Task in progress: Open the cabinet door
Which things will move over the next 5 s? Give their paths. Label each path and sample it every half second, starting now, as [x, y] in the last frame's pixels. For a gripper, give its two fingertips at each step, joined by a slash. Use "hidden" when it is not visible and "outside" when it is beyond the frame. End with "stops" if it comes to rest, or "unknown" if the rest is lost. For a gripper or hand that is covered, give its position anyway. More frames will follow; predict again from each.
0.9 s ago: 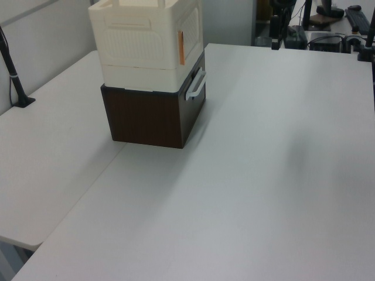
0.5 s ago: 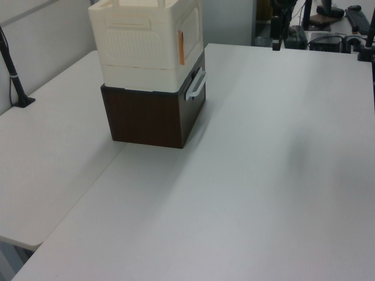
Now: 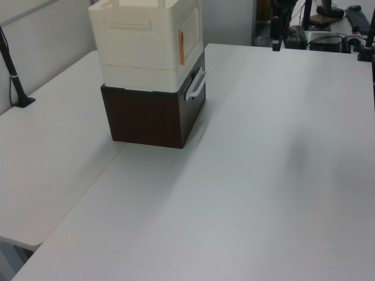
cream cabinet door with orange handle: [189, 34] [189, 34] [189, 34] [189, 34] [189, 34] [189, 34] [189, 34] [189, 34] [190, 34] [194, 34] [204, 34]
gripper: [284, 39]/[277, 51] [281, 40]/[276, 51] [259, 23]/[255, 34] [230, 12]/[224, 24] [206, 27]/[199, 37] [192, 29]/[185, 39] [185, 40]/[181, 48] [183, 41]/[180, 47] [182, 43]/[181, 45] [187, 43]/[186, 46] [218, 46]/[216, 51]

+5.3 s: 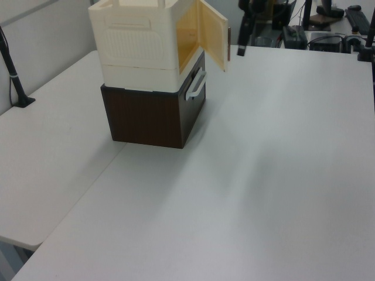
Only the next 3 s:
cream cabinet door with orange handle: [213, 33] [222, 31] [227, 30] [230, 27] [237, 20] stops
gripper: [246, 44]/[242, 55] [276, 21]/[272, 33] [254, 16]/[245, 25] [245, 17]/[232, 26] [254, 9]/[242, 18] [264, 34]/[255, 46] [271, 46]/[263, 58]

